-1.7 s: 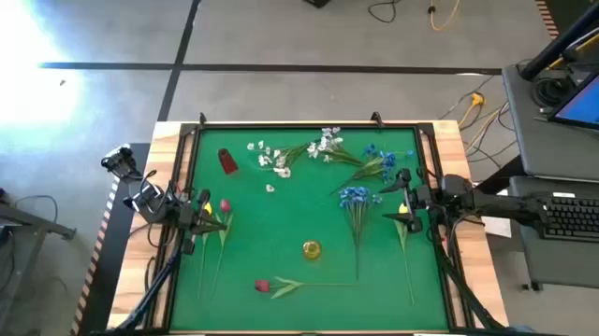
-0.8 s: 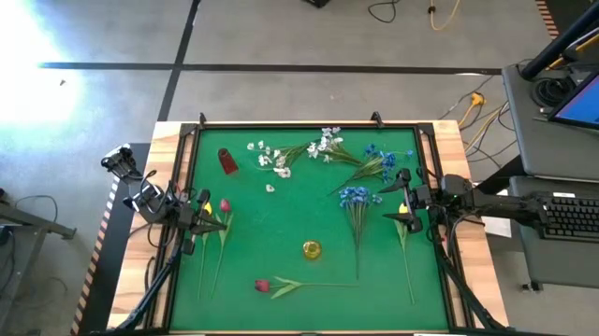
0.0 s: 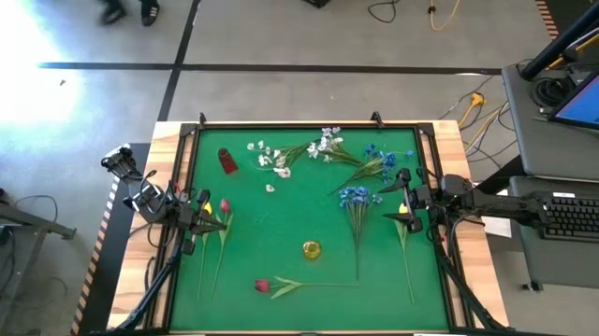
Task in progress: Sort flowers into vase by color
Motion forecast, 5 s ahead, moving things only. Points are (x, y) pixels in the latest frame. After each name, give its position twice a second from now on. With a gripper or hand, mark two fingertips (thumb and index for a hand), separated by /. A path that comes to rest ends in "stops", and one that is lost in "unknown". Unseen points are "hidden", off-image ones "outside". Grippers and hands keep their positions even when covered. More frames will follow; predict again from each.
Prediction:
human hand: outside outside (57, 77)/(62, 84) (31, 66)/(38, 68) outside outside outside outside outside outside outside
robot's left gripper: (226, 228)/(226, 228) (226, 228)/(226, 228) (221, 224)/(221, 224) (212, 214)/(212, 214) (216, 217)/(216, 217) (236, 209)/(236, 209) (260, 215)/(260, 215) (258, 214)/(258, 214) (246, 207)/(246, 207) (243, 206)/(243, 206) (241, 205)/(241, 205)
robot's right gripper: (381, 217)/(376, 197) (381, 217)/(376, 197) (381, 216)/(375, 198) (381, 213)/(375, 200) (378, 202)/(375, 192) (380, 187)/(378, 178) (372, 192)/(372, 182) (367, 199)/(376, 191) (369, 210)/(383, 206) (355, 217)/(370, 212) (350, 220)/(365, 214)

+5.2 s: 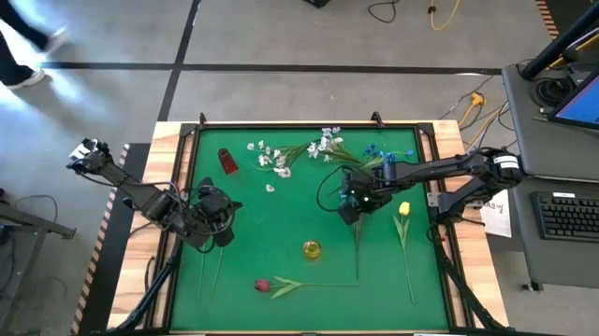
blue flower bunch: (358, 218) (358, 218) (358, 218) (357, 218) (355, 214) (353, 210) (345, 196) (326, 167) (324, 179) (326, 196) (324, 210)
robot's left gripper: (241, 205)/(241, 205) (241, 204)/(241, 204) (240, 204)/(240, 204) (240, 204)/(240, 204) (240, 204)/(240, 204) (241, 204)/(241, 204) (255, 224)/(255, 224) (252, 210)/(252, 210) (247, 194)/(247, 194) stops
robot's right gripper: (348, 220)/(362, 213) (360, 214)/(375, 206) (353, 213)/(369, 207) (348, 225)/(364, 217) (350, 225)/(362, 219) (354, 222)/(355, 221) (340, 196)/(340, 196) (316, 173)/(316, 172) (310, 183)/(310, 183) (317, 207)/(317, 207) (316, 223)/(316, 222)

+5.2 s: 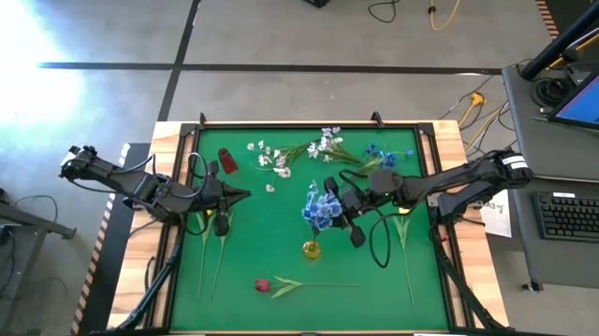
robot's left gripper: (250, 194)/(250, 194) (250, 192)/(250, 192) (250, 192)/(250, 192) (250, 192)/(250, 192) (250, 192)/(250, 192) (249, 193)/(249, 193) (238, 207)/(238, 207) (222, 231)/(222, 231) (219, 227)/(225, 231) (217, 224)/(226, 230) (223, 228)/(226, 230)
robot's right gripper: (312, 225)/(312, 225) (309, 229)/(308, 228) (309, 230)/(306, 223) (314, 236)/(308, 220) (323, 239)/(316, 219) (332, 240)/(329, 223) (343, 241)/(343, 225) stops

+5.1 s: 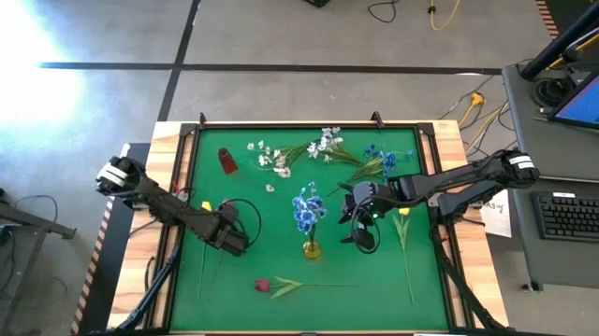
pink tulip: (223, 237) (223, 232) (244, 212) (265, 191) (268, 203) (272, 215) (277, 223) (287, 231) (293, 236) (289, 237) (286, 239)
robot's left gripper: (224, 228)/(226, 229) (229, 225)/(229, 225) (258, 213)/(258, 213) (268, 196)/(268, 196) (274, 213)/(274, 213) (279, 223)/(279, 223) (288, 229)/(288, 229) (296, 235)/(296, 235) (299, 237)/(299, 239) (301, 233)/(301, 246) (295, 227)/(296, 245)
robot's right gripper: (341, 241)/(339, 224) (341, 241)/(339, 224) (340, 242)/(337, 224) (336, 241)/(332, 222) (332, 237)/(328, 218) (331, 237)/(327, 218) (330, 236)/(327, 217) (330, 236)/(326, 217) (330, 236)/(327, 217) (330, 236)/(327, 217) (332, 232)/(331, 214)

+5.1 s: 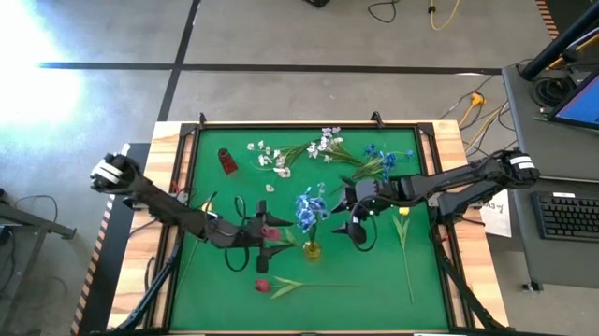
white flower bunch: (338, 150) (338, 150) (338, 150) (338, 150) (338, 150) (338, 151) (335, 139) (331, 118) (320, 94) (315, 94) (314, 97)
blue flower bunch: (373, 168) (373, 168) (373, 168) (373, 168) (373, 168) (373, 169) (374, 175) (377, 186) (379, 194) stops
robot's left gripper: (292, 226)/(294, 245) (267, 222)/(268, 239) (253, 205)/(255, 222) (235, 176)/(243, 190) (230, 170)/(239, 183) (243, 177)/(249, 193) (240, 163)/(248, 177) (254, 156)/(259, 171) (272, 144)/(275, 159) (298, 120)/(299, 134) (316, 122)/(315, 135)
robot's right gripper: (332, 230)/(332, 212) (333, 202)/(339, 186) (342, 166)/(351, 153) (341, 164)/(349, 150) (340, 162)/(348, 149) (340, 162)/(344, 155) (341, 151)/(342, 151) (337, 129)/(338, 127) (320, 105)/(320, 103) (314, 107)/(314, 106) (313, 111)/(313, 109)

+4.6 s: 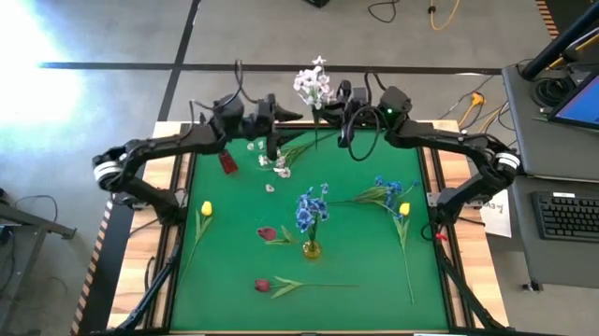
white flower bunch: (314, 95) (314, 98) (315, 97) (320, 93) (324, 89) (322, 94) (318, 101) (316, 110) (315, 112) (315, 109) (316, 107)
robot's left gripper: (303, 118)/(304, 132) (317, 121)/(316, 134) (318, 117)/(318, 122) (316, 117)/(316, 117) (301, 108)/(301, 108) (304, 117)/(304, 117) (305, 117)/(305, 121) (307, 117)/(307, 128) (310, 120)/(310, 131) (317, 114)/(316, 126) (321, 112)/(320, 122)

